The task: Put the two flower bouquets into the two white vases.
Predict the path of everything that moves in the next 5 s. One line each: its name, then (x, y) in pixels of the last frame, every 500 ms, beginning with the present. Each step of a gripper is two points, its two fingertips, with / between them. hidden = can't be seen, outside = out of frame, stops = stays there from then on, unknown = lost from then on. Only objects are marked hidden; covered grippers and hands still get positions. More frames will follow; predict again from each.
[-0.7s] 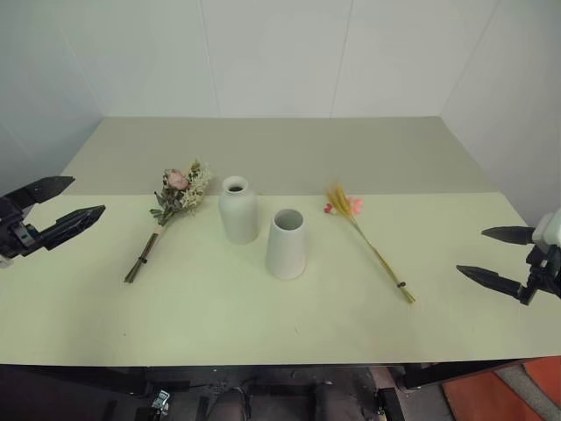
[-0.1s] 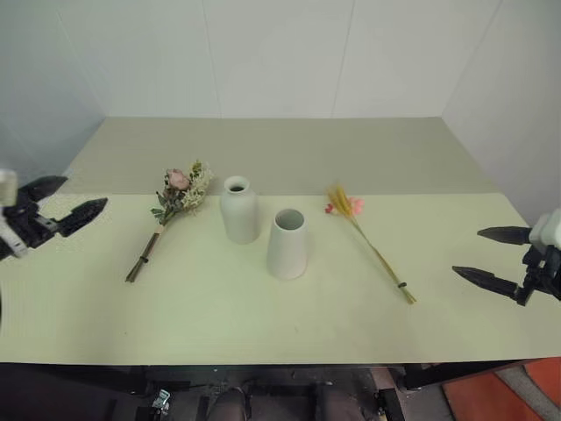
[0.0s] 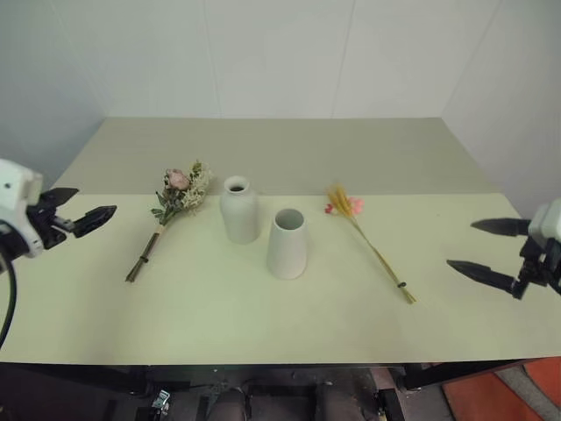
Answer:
pink rose and white flower bouquet: (174, 209) (175, 205) (177, 201) (167, 128) (174, 31) (225, 58) (249, 90) (247, 115) (242, 122) (238, 121) (238, 121)
left gripper: (79, 189)/(117, 207) (110, 202)/(136, 214) (141, 214)/(156, 222) (164, 146)/(171, 148) (193, 48)/(197, 47) (238, 92)/(242, 93) (252, 131)/(259, 133) (241, 148)/(251, 154) (194, 167)/(208, 190) (148, 187)/(158, 227) (140, 207)/(150, 249)
right gripper: (471, 225)/(446, 261) (457, 224)/(434, 262) (444, 223)/(423, 262) (436, 225)/(415, 265) (440, 237)/(416, 276) (446, 245)/(417, 282) (450, 240)/(418, 276) (450, 238)/(419, 273) (434, 234)/(407, 267) (391, 225)/(370, 246) (377, 229)/(365, 240)

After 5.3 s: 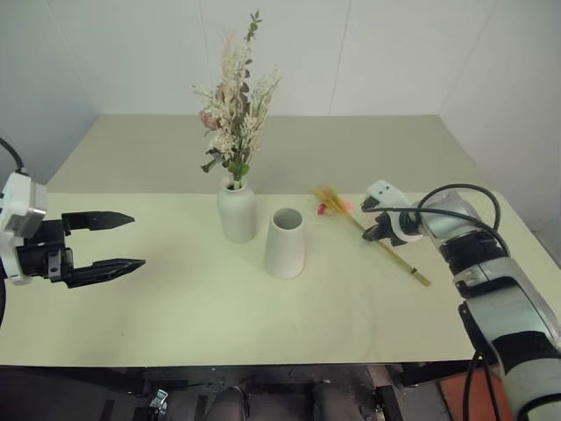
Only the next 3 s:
yellow wheat and pink flower bouquet: (362, 229) (437, 63) (358, 61) (310, 127) (259, 167) stops
left gripper: (135, 219)/(146, 261) (120, 210)/(132, 251) (116, 216)/(129, 255) (113, 216)/(127, 256) (111, 218)/(126, 258) (113, 212)/(128, 253) (103, 224)/(117, 263)
right gripper: (368, 232)/(362, 237) (422, 83)/(415, 83) (341, 80)/(335, 80) (310, 129)/(297, 135) (309, 191)/(282, 213) (449, 210)/(424, 244) (494, 225)/(472, 262)

